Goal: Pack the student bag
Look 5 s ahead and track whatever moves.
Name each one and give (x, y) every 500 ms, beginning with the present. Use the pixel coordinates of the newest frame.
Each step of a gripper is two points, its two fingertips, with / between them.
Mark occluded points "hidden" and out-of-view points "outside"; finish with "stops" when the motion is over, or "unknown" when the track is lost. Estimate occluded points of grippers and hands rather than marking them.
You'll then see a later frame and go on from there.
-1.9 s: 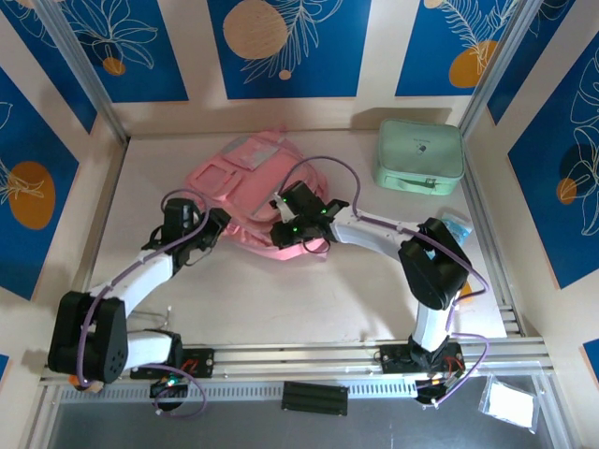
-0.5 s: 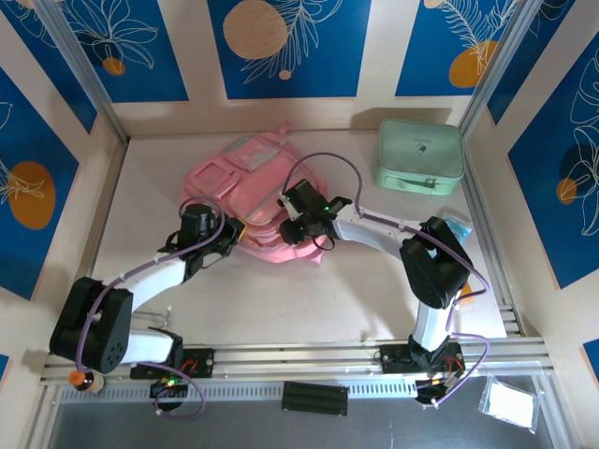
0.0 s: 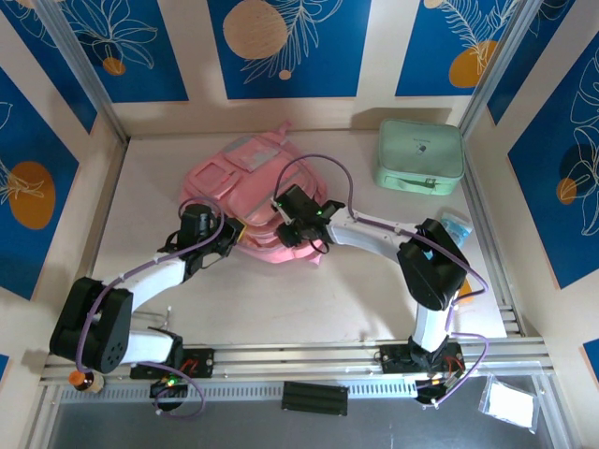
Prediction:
pink backpack: (255, 196) (255, 196) (256, 197) (256, 197) (281, 203) (276, 203) stops
robot's left gripper: (243, 226)/(243, 226) (240, 225)/(240, 225) (232, 226)/(232, 225) (230, 224)/(231, 223) (208, 204)/(215, 196) (212, 226)/(219, 214) (236, 235)/(241, 222) (244, 228)/(244, 227) stops
robot's right gripper: (286, 234)/(296, 228) (288, 230)/(291, 228) (311, 208)/(312, 208) (309, 214)/(309, 214) (281, 245)/(281, 245) (248, 242)/(249, 242) (248, 243)/(248, 242) (258, 243)/(258, 243) (290, 240)/(290, 240) (315, 213)/(316, 213) (326, 197)/(341, 196)

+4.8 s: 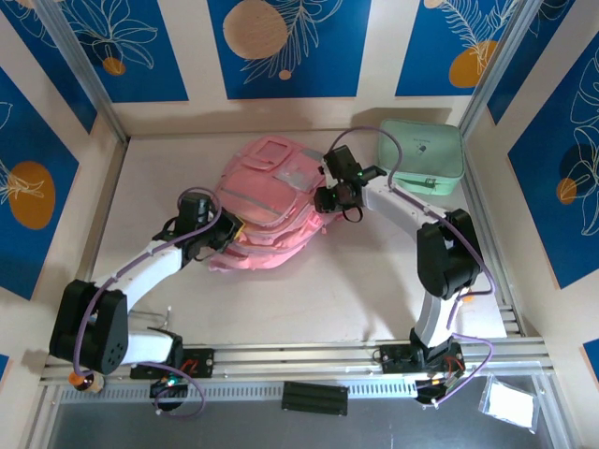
robot's left gripper: (240, 226)/(241, 226) (240, 228)/(241, 227) (240, 231)/(244, 225) (251, 235)/(258, 224) (252, 236)/(260, 223) (251, 236)/(261, 222) (252, 233)/(262, 219) (254, 234)/(263, 219) (251, 235)/(261, 220) (252, 231)/(267, 225) (278, 225)/(289, 226)
robot's right gripper: (323, 205)/(332, 203) (306, 194)/(323, 195) (279, 202)/(295, 205) (276, 233)/(290, 231) (290, 229)/(306, 224) (285, 232)/(304, 223) (296, 224)/(300, 222) (291, 230)/(292, 229) (285, 232)/(295, 228) (309, 203)/(322, 207) (316, 202)/(329, 209)

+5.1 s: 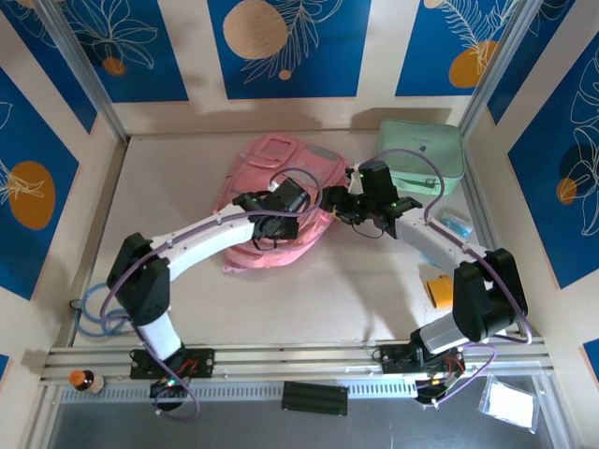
robot's left gripper: (278, 227)/(288, 228) (280, 233)/(280, 233) (298, 230)/(298, 230) (311, 228)/(312, 228) (311, 228)/(312, 228) (267, 230)/(268, 230) (280, 228)/(281, 228) (298, 231)/(299, 232) (299, 231)/(299, 232) (288, 234)/(289, 234) (266, 235)/(267, 235)
robot's right gripper: (317, 201)/(329, 209) (318, 201)/(330, 208) (322, 200)/(331, 209) (320, 207)/(328, 217) (318, 211)/(320, 212) (326, 211)/(326, 211) (329, 193)/(333, 196) (336, 201)/(346, 212) (319, 204)/(327, 214) (321, 209)/(323, 211) (322, 209)/(324, 211)

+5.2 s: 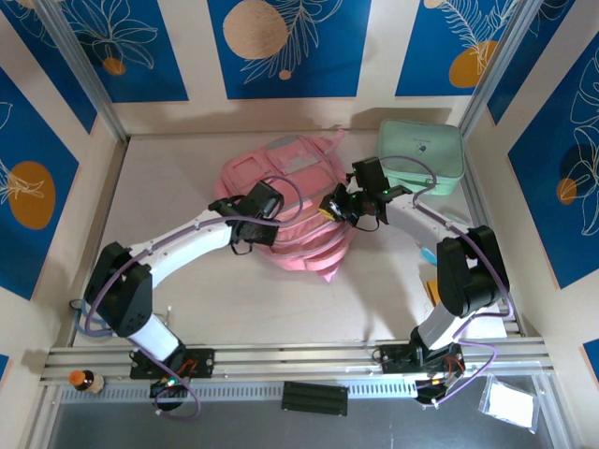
mustard yellow wallet: (449, 291) (449, 291) (449, 291) (442, 287) (434, 282) (405, 274) (386, 270) (382, 268) (378, 265) (375, 261) (377, 243)
robot's left gripper: (262, 231)/(263, 231) (246, 221)/(259, 223) (229, 200)/(255, 199) (242, 200)/(270, 199) (249, 201)/(277, 200) (249, 202)/(280, 201) (257, 206)/(288, 206) (257, 205)/(288, 206) (257, 205)/(288, 205) (258, 204)/(289, 204) (286, 201)/(312, 211)
robot's right gripper: (322, 208)/(324, 210) (329, 201)/(343, 212) (384, 237)/(406, 252) (430, 259)/(447, 282) (435, 265)/(448, 289) (382, 251)/(397, 272) (397, 252)/(412, 268) (393, 272)/(401, 281) (390, 267)/(400, 278) (387, 270)/(391, 275) (390, 248)/(390, 248)

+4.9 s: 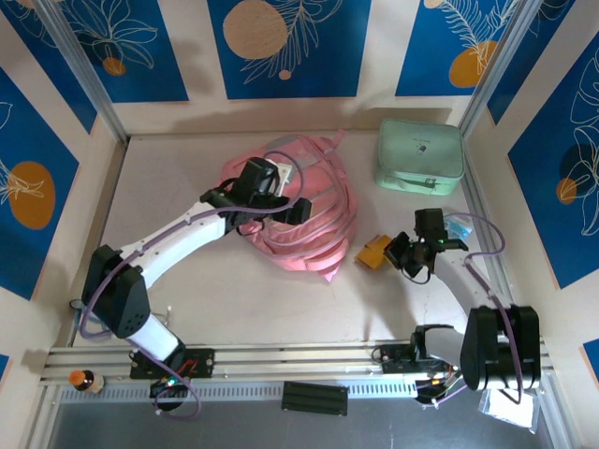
pink backpack: (292, 201) (292, 201) (291, 201) (292, 202) (299, 205) (305, 208) (306, 208) (307, 208) (307, 208) (306, 207) (300, 202)
mustard yellow wallet: (375, 252) (381, 218) (377, 214) (368, 212) (341, 209) (328, 197) (324, 196) hidden hidden hidden hidden
robot's left gripper: (278, 202)/(306, 210) (307, 208)/(319, 217) (305, 212)/(313, 219) (309, 208)/(309, 209) (322, 199)/(322, 200) (327, 192)/(327, 192) (321, 191)/(325, 192) (265, 210)/(283, 210) (269, 219)/(282, 212) (279, 217)/(279, 217) (272, 215)/(273, 215)
robot's right gripper: (388, 256)/(389, 256) (391, 225)/(391, 225) (388, 220)/(388, 220) (381, 217)/(381, 217) (351, 212)/(351, 212) (328, 198)/(329, 199) (346, 194)/(351, 204) (372, 207)/(383, 223) (356, 203)/(370, 218) (342, 210)/(355, 221) (328, 209)/(336, 215)

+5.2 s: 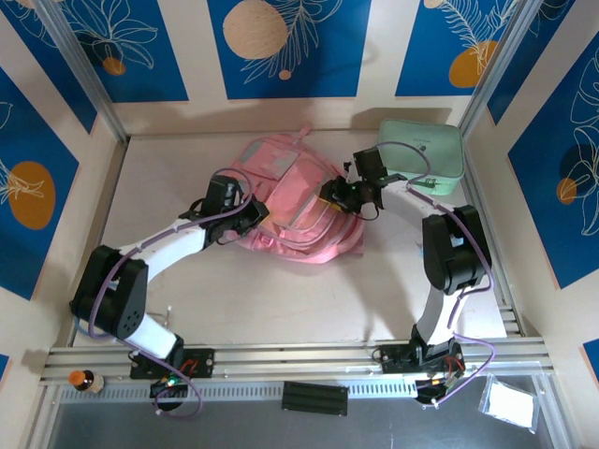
pink backpack: (296, 199) (295, 197) (299, 196) (300, 196) (301, 196) (301, 195) (301, 195) (300, 195) (293, 196) (278, 199) (271, 200)
robot's left gripper: (268, 214)/(269, 213) (272, 211)/(273, 210) (281, 212)/(281, 211) (281, 210)/(282, 210) (284, 209)/(284, 209) (284, 210)/(285, 210) (284, 210)/(284, 210) (281, 210)/(281, 210) (272, 210)/(272, 210) (233, 222)/(243, 208) (242, 224)/(247, 215)
robot's right gripper: (321, 198)/(330, 203) (318, 220)/(334, 223) (295, 231)/(306, 231) (293, 229)/(305, 230) (313, 229)/(317, 230) (321, 230)/(334, 228) (320, 227)/(332, 223) (329, 223)/(334, 222) (323, 224)/(323, 224) (276, 229)/(276, 229) (262, 233)/(262, 233)

